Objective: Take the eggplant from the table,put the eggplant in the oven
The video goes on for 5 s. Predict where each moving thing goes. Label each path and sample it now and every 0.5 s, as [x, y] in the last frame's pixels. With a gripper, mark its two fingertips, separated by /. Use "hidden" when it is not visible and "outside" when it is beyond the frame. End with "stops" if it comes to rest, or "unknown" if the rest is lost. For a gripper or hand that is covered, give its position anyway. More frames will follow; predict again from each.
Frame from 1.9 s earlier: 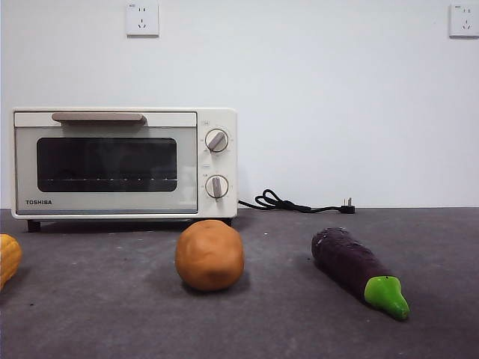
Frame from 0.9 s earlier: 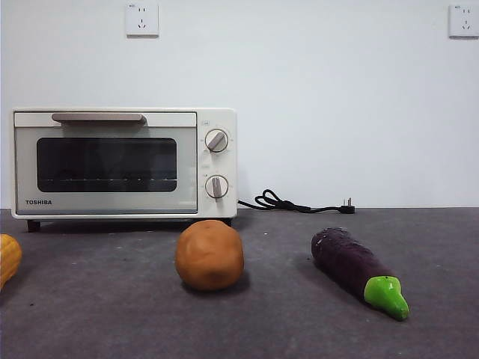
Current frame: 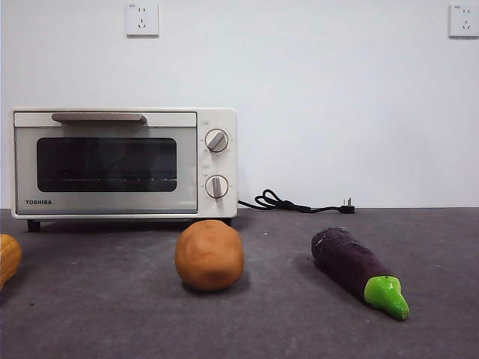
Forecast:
left gripper: outside outside outside outside outside [54, 51]/[56, 49] [62, 72]/[64, 70] [76, 94]/[78, 92] [84, 106]/[86, 104] [91, 113]/[93, 111] [112, 115]/[115, 113]

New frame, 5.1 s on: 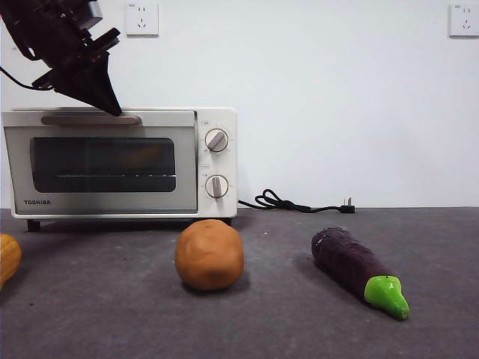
oven door with glass window: [102, 162] [97, 166] [96, 168] [87, 196] [85, 217] stops
left gripper: [117, 116]/[121, 114] [133, 131]/[137, 128] [136, 82]/[139, 79] outside outside outside outside outside outside outside outside
right gripper: outside outside outside outside outside outside outside outside [328, 140]/[412, 167] [335, 220]/[428, 242] [342, 275]/[408, 280]

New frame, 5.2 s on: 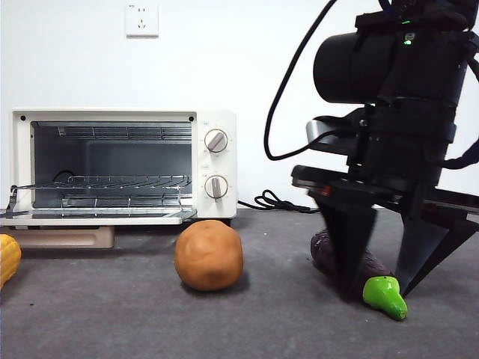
purple eggplant: [357, 271] [346, 193] [177, 73] [95, 102] [101, 141] [143, 151] [144, 163] [138, 173] stops
right gripper: [345, 299]/[399, 298] [344, 213]/[373, 211] [163, 69]/[188, 95] [73, 93]/[90, 122] [74, 134]/[86, 157] [110, 141]/[123, 162] [99, 130]/[113, 155] [72, 102]/[88, 130] [60, 78]/[78, 106] outside outside

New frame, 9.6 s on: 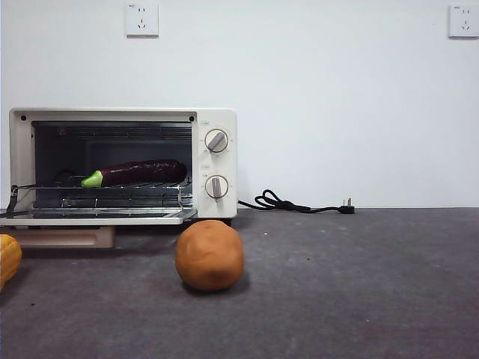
purple eggplant: [138, 173] [138, 173] [138, 173] [138, 173] [138, 173] [138, 173] [138, 173] [138, 171] [141, 166] [142, 164] [143, 162]
oven door with glass window: [85, 220] [85, 220] [85, 220] [85, 220] [85, 220] [85, 220] [85, 220] [85, 215] [88, 195] [91, 183] [95, 170]

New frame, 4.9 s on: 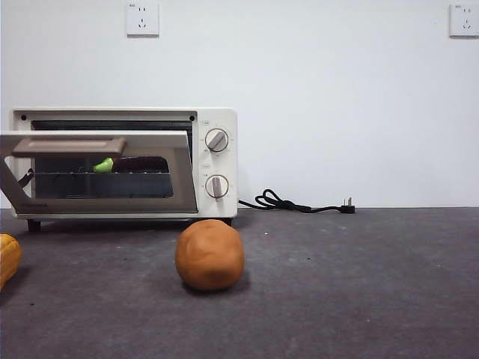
oven door with glass window: [94, 171] [100, 164] [105, 162] stops
left gripper: outside [8, 134]/[9, 131] [28, 115]/[29, 111] [24, 67]/[25, 64] outside outside outside outside outside outside outside

